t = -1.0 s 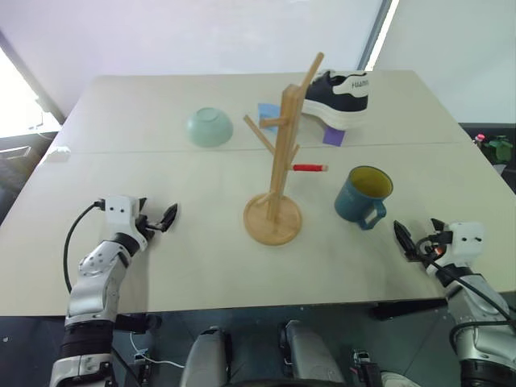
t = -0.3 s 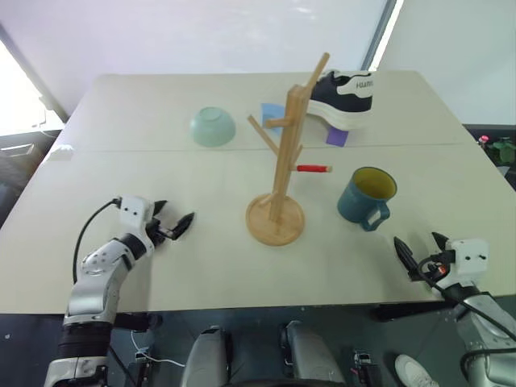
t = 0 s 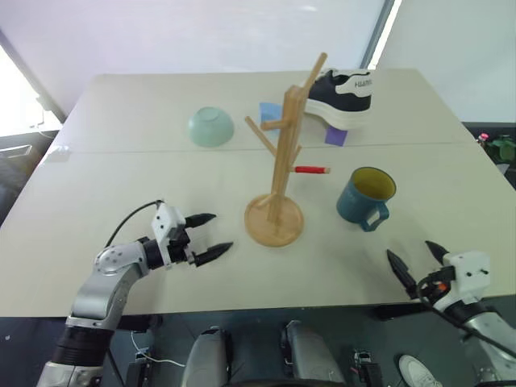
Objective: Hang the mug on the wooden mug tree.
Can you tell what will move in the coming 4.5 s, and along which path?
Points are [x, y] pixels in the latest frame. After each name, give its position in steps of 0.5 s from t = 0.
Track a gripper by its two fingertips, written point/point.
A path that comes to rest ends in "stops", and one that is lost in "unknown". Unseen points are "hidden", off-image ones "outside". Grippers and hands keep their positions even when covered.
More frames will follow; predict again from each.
teal mug with yellow interior: [366, 198] [366, 197] [367, 197] [373, 212] [350, 208] [328, 204] [310, 202] [300, 203] [296, 203] [299, 200]
left gripper: [216, 215]/[233, 243] [260, 231]/[268, 271] [263, 231]/[272, 273] [261, 228]/[272, 269] [249, 216]/[261, 256] [238, 205]/[250, 242] [233, 196]/[246, 232] [235, 185]/[248, 222] [214, 181]/[233, 210] [173, 181]/[201, 194]
right gripper: [387, 249]/[426, 240] [361, 227]/[401, 224] [372, 220]/[411, 221] [390, 218]/[399, 216] [368, 201]/[375, 197] [346, 183]/[351, 178] [327, 174]/[332, 164] [311, 176]/[321, 153] [322, 185]/[340, 158] [357, 201]/[380, 191]

